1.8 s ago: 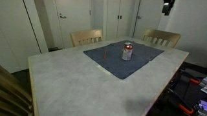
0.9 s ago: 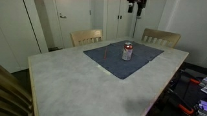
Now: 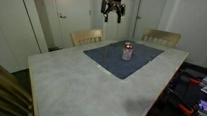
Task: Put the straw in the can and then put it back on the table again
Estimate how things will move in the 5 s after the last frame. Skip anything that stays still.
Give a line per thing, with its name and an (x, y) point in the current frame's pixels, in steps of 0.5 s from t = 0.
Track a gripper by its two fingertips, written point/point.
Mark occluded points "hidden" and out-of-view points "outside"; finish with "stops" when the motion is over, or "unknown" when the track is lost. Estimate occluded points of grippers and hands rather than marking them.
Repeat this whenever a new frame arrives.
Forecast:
gripper: (118, 23)/(107, 22) (117, 34)/(103, 34) (110, 47)/(97, 45) (112, 48)/(100, 47) (115, 53)/(103, 53) (114, 53)/(102, 52) (114, 54)/(102, 54) (113, 56)/(103, 55) (112, 55)/(101, 53) (110, 55)/(100, 54) (108, 57)/(102, 57)

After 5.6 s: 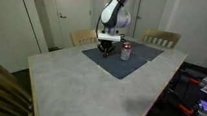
orange straw: (105, 53) (106, 53) (106, 49) (108, 38) (109, 31) (110, 26) (113, 25) (116, 25) (119, 23) (124, 19) (128, 15)
gripper: (105, 57)/(104, 57) (106, 58)/(105, 58) (107, 54)/(106, 54) (108, 41)/(107, 41) (110, 31)/(109, 31) (109, 31)/(108, 31) (110, 24)/(109, 24) (111, 23)/(110, 22) (111, 21)/(111, 21) (116, 13)/(116, 14) (119, 3)/(119, 4)

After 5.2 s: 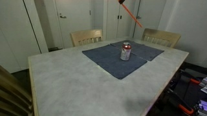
orange straw: (130, 13) (128, 13) (124, 13) (122, 18) (121, 22) (122, 24) (123, 25) (124, 27) (125, 28) (125, 30) (126, 32)
gripper: (121, 3)/(120, 4) (119, 1)/(119, 1) outside (116, 5)/(115, 6) (115, 10)/(115, 10) (118, 11)/(117, 11) (118, 12)/(117, 13) (121, 14)/(120, 14) (123, 16)/(123, 16) (124, 17)/(123, 17) (124, 19)/(124, 19)

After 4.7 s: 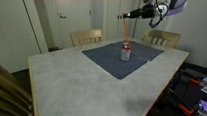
orange straw: (126, 30) (126, 33) (127, 35) (128, 38) (130, 42) (131, 45) stops
gripper: (124, 18)/(124, 18) (124, 20)/(124, 20) (125, 24)/(124, 24) (125, 25)/(125, 25) (128, 24)/(124, 26) (131, 24)/(125, 25) (130, 18)/(124, 19) (129, 8)/(124, 12) (132, 9)/(125, 15) (136, 16)/(128, 20) (136, 19)/(129, 21)

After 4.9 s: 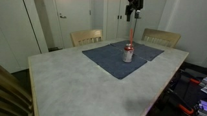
gripper: (136, 19)/(128, 21) (137, 20)/(130, 22) (135, 23)/(129, 24) (134, 26)/(129, 26) (132, 28)/(128, 29) (129, 31)/(126, 31) (130, 32)/(126, 31) (131, 33)/(128, 32) (133, 34)/(129, 33) (133, 35)/(131, 35) (132, 35)/(132, 35)

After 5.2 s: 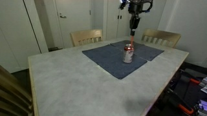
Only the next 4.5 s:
orange straw: (131, 45) (131, 45) (132, 44) (133, 40) (134, 36) (134, 32) (134, 28) (134, 23) (128, 19) (112, 24)
gripper: (132, 35)/(132, 35) (132, 35)/(132, 35) (133, 34)/(132, 33) (134, 30)/(133, 29) (136, 25)/(136, 25) (137, 20)/(137, 20) (137, 15)/(136, 15) (138, 7)/(138, 7) (134, 5)/(133, 5) (117, 11)/(117, 11)

